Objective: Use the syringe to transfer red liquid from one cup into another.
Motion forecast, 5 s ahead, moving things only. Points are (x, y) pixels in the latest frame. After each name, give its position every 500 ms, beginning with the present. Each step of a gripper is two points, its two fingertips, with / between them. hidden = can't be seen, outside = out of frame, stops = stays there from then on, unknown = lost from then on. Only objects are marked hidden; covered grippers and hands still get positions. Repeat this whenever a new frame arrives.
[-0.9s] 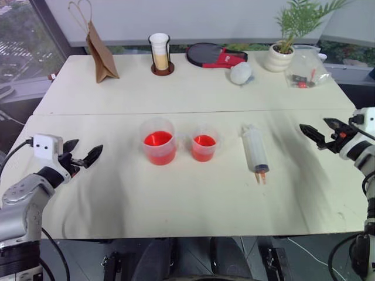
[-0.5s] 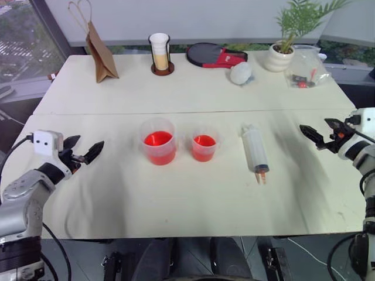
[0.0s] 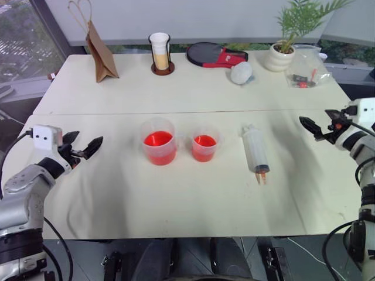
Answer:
clear plastic syringe: (256, 151) (255, 150) (258, 151) (255, 150) (247, 78) (180, 90) (141, 108) (140, 113) (140, 111) (142, 108) (143, 87)
left gripper: (80, 131)/(103, 136) (91, 119)/(110, 132) (108, 118)/(120, 142) (120, 116)/(131, 140) (101, 111)/(115, 130) (94, 94)/(110, 115) (96, 81)/(113, 105) (111, 69)/(124, 96) (119, 64)/(128, 85) (129, 65)/(134, 75) (114, 72)/(119, 80)
right gripper: (299, 117)/(325, 110) (277, 124)/(296, 117) (250, 139)/(258, 135) (243, 148)/(249, 143) (236, 79)/(245, 76) (170, 94)/(184, 84) (132, 115)/(148, 101) (131, 119)/(147, 106) (131, 119)/(147, 106) (134, 117)/(150, 105) (133, 98)/(151, 87)

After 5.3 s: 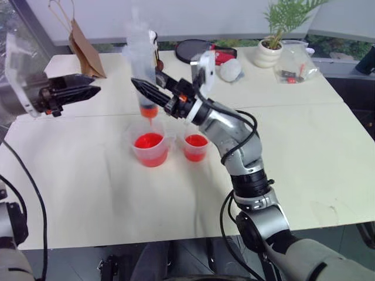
clear plastic syringe: (144, 67) (188, 70) (211, 79) (206, 89) (203, 93) (203, 95) (204, 98) (210, 93) (267, 49) (273, 127) (262, 153)
left gripper: (95, 79)/(101, 88) (124, 64)/(129, 73) (167, 45)/(171, 55) (205, 33)/(209, 44) (210, 37)/(209, 49) (207, 47)/(207, 56) (204, 56)/(205, 64) (205, 59)/(206, 69) (163, 84)/(166, 97) (175, 136)/(177, 153) (158, 118)/(164, 133)
right gripper: (131, 79)/(151, 70) (176, 79)/(196, 72) (198, 87)/(218, 82) (194, 96)/(214, 92) (190, 101)/(210, 95) (191, 102)/(211, 95) (193, 103)/(211, 95) (200, 96)/(219, 89) (258, 46)/(275, 44) (262, 120)/(272, 119) (257, 135)/(264, 132)

